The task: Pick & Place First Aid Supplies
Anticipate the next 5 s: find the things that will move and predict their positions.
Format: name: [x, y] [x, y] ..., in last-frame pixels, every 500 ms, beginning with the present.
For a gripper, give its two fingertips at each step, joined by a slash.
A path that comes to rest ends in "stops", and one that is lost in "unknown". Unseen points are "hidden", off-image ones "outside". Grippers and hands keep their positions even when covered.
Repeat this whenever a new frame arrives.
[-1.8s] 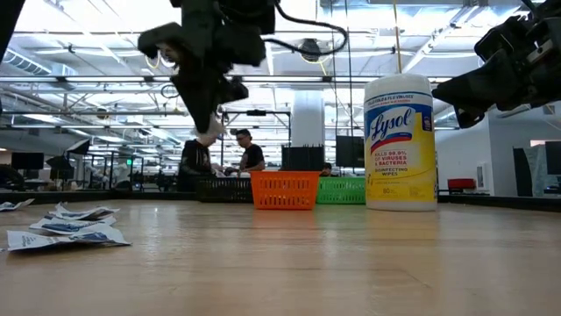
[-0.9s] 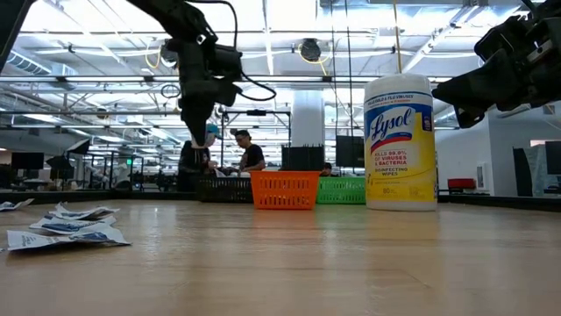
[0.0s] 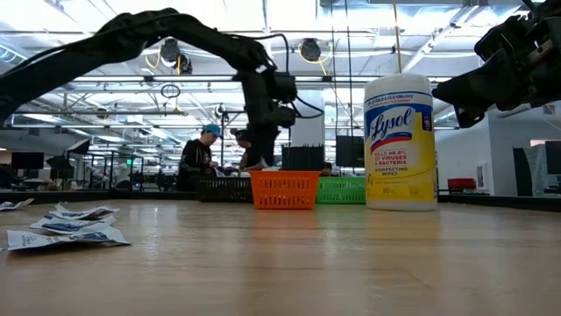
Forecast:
white first aid packet: [257, 165] [267, 171] [271, 170] hidden hidden hidden hidden hidden hidden hidden hidden
white first aid packet: [12, 205] [12, 205] [12, 205] [12, 205] [12, 205] [12, 205] [12, 205] [12, 205] [12, 205] [12, 205] [26, 200]
robot's left gripper: [271, 165]/[271, 165] [278, 176]/[280, 176] [278, 168]/[288, 165] [245, 156]/[262, 151] [222, 153]/[239, 151] [163, 158]/[182, 159] [76, 165]/[98, 169] [30, 172]/[57, 177] [19, 182]/[42, 194] [7, 192]/[26, 210] outside

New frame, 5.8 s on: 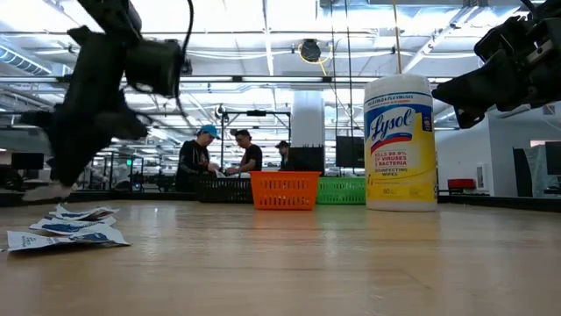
white first aid packet: [49, 191] [108, 178] [167, 164] [228, 153] [256, 162] [279, 170] hidden hidden hidden hidden hidden
robot's left gripper: [60, 190]/[60, 190] [95, 150]/[95, 150] [164, 152]/[164, 152] [234, 148]/[234, 148] [284, 165]/[284, 165] [287, 171]/[294, 167] [269, 152]/[284, 146] [227, 154]/[244, 153] [250, 147]/[265, 144] [257, 126]/[271, 117] [216, 106]/[230, 91]

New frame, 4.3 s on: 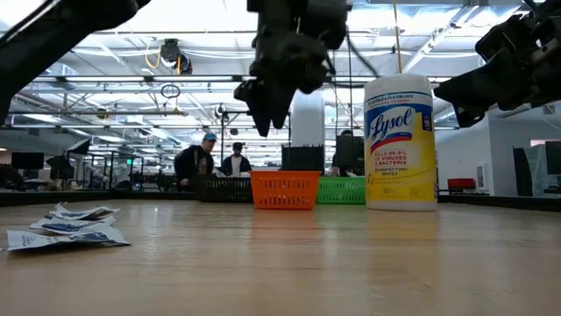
white first aid packet: [67, 238] [67, 238] [67, 238] [67, 238] [70, 232] [88, 203] [107, 174] [124, 97] [160, 88] [209, 123] [233, 137]
robot's left gripper: [260, 136]/[274, 129] [237, 109]/[251, 94] [157, 114]/[172, 104] [77, 101]/[96, 87] [53, 184]/[74, 181] [59, 243]/[75, 255] [61, 239]/[62, 240] [119, 105]/[119, 104] [151, 92]/[151, 91] [204, 125]/[204, 125] [207, 141]/[207, 141]

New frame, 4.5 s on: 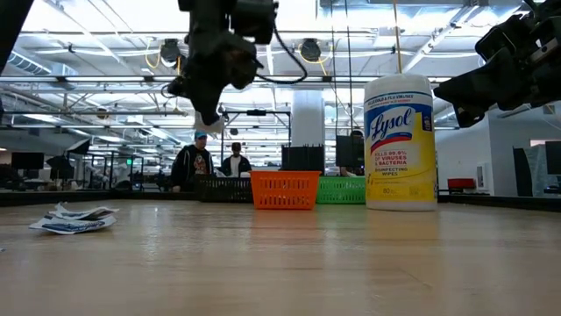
white first aid packet: [209, 123] [233, 137] [258, 152] [282, 166] hidden hidden hidden hidden hidden hidden hidden
robot's left gripper: [204, 125]/[204, 125] [207, 141]/[207, 141] [254, 157]/[254, 157] [282, 171]/[284, 170] [281, 170]/[296, 164] [251, 141]/[270, 135] [241, 142]/[261, 137] [190, 149]/[214, 144] [61, 148]/[90, 146] outside outside

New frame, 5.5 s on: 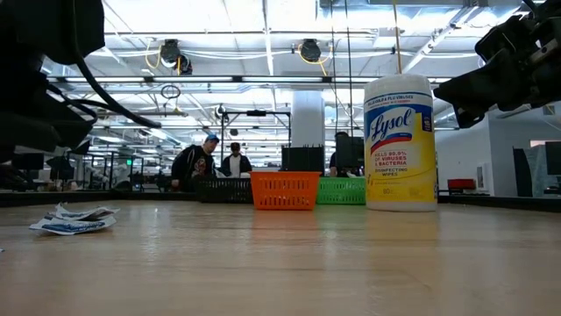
white first aid packet: hidden hidden hidden [67, 133] [121, 152] [177, 158] [251, 152] [279, 157] [282, 170] hidden hidden
robot's left gripper: outside outside outside [69, 131]/[69, 131] [132, 148]/[132, 148] [183, 157]/[183, 157] [261, 149]/[261, 149] [290, 154]/[290, 154] [286, 162]/[294, 158] [269, 159]/[285, 151] [233, 159]/[252, 155]

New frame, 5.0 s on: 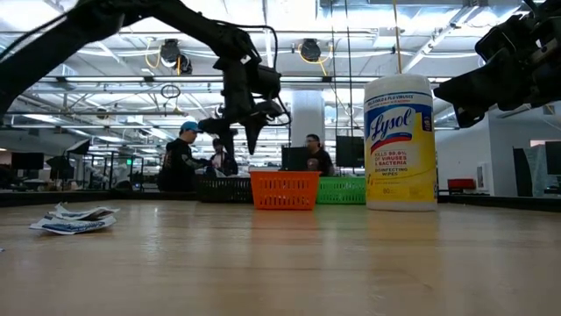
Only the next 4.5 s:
white first aid packet: hidden hidden hidden hidden hidden hidden hidden hidden [4, 110] [96, 128]
robot's left gripper: [233, 159]/[252, 155] [169, 164]/[192, 162] [105, 162]/[134, 163] [59, 153]/[81, 151] outside outside outside outside outside [108, 136]/[110, 134]

